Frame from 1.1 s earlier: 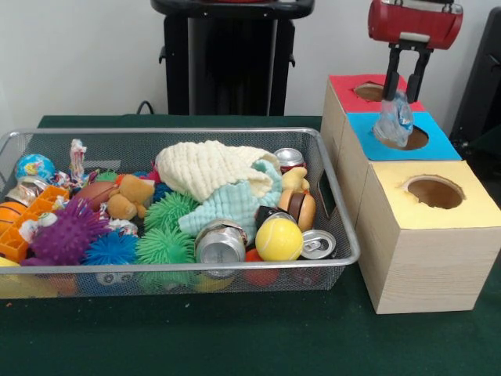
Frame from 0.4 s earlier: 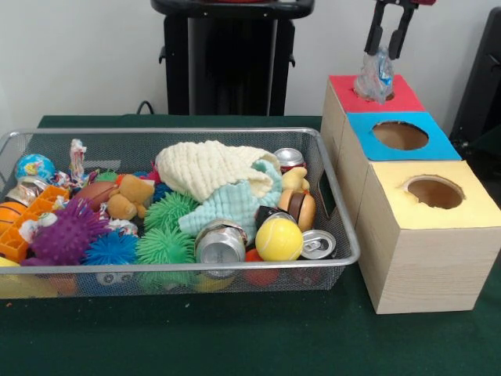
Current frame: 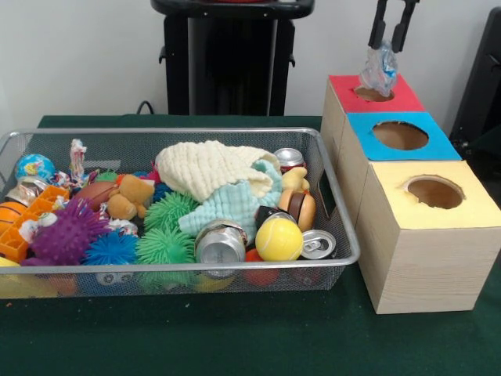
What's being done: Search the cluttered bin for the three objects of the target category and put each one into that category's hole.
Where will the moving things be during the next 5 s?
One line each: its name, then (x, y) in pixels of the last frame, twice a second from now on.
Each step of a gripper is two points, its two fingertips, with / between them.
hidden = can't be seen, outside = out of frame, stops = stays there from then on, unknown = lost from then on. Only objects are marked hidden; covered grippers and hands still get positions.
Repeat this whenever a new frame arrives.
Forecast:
crumpled clear plastic bottle: (380, 69) (380, 70) (372, 77) (358, 87) (355, 91) (349, 96) (352, 106) (365, 111) (374, 109) (372, 110) (368, 115)
gripper: (387, 48)/(380, 47) (386, 49)/(378, 48) (375, 58)/(367, 56) (364, 66)/(357, 64) (362, 69)/(355, 67) (355, 76)/(348, 74) (360, 93)/(353, 92) (374, 91)/(366, 90) (377, 88)/(369, 88) (373, 91)/(366, 91) (364, 94)/(356, 93)

